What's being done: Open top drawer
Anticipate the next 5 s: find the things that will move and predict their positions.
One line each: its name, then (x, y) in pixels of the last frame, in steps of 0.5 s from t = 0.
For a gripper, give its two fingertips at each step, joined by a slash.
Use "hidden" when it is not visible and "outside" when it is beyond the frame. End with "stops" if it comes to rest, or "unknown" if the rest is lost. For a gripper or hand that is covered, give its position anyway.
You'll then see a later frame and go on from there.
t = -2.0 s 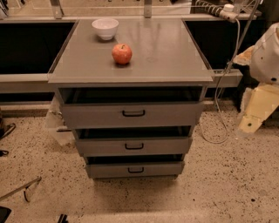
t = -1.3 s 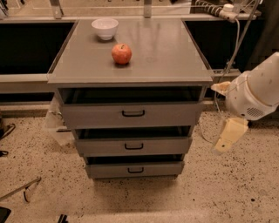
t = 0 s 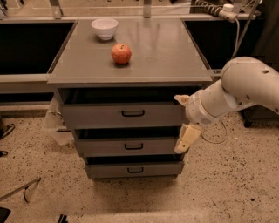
robot gripper: (174, 97)/(178, 152) (170, 98)/(174, 151) (166, 97)/(170, 149) (161, 96)/(166, 146) (161, 96)/(165, 144) (161, 98)/(166, 144) (161, 99)/(166, 144) (158, 98)/(163, 142) (154, 97)/(159, 139) (154, 97)/(160, 140) (155, 103)/(165, 145)

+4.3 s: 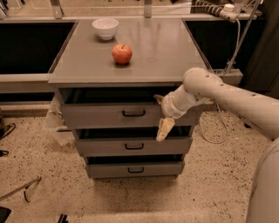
robot gripper: (154, 96)/(159, 140) (155, 100)/(162, 142) (156, 109)/(170, 150) (155, 110)/(170, 151) (154, 107)/(167, 148) (152, 103)/(163, 145) (150, 101)/(161, 143) (148, 101)/(158, 142) (148, 100)/(156, 140) (148, 101)/(157, 141) (147, 104)/(156, 142)

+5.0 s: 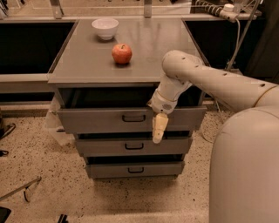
grey top drawer: (132, 111) (132, 113) (132, 117) (132, 119) (132, 122) (132, 124) (132, 127) (133, 135) (133, 137) (133, 142) (133, 145)
robot gripper: (147, 104)/(156, 142) (149, 108)/(158, 148) (152, 113)/(160, 153) (152, 117)/(159, 158) (153, 121)/(158, 164) (154, 126)/(158, 170) (157, 130)/(159, 179) (161, 142)/(161, 192) (161, 148)/(161, 198) (164, 157)/(162, 208) (165, 162)/(163, 217)

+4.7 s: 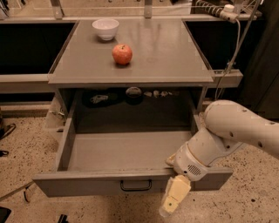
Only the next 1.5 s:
grey top drawer: (133, 145) (133, 145) (133, 149) (133, 153)
robot gripper: (166, 161)/(163, 215) (165, 162)/(163, 218) (167, 169)/(166, 221) (170, 177)/(169, 221)

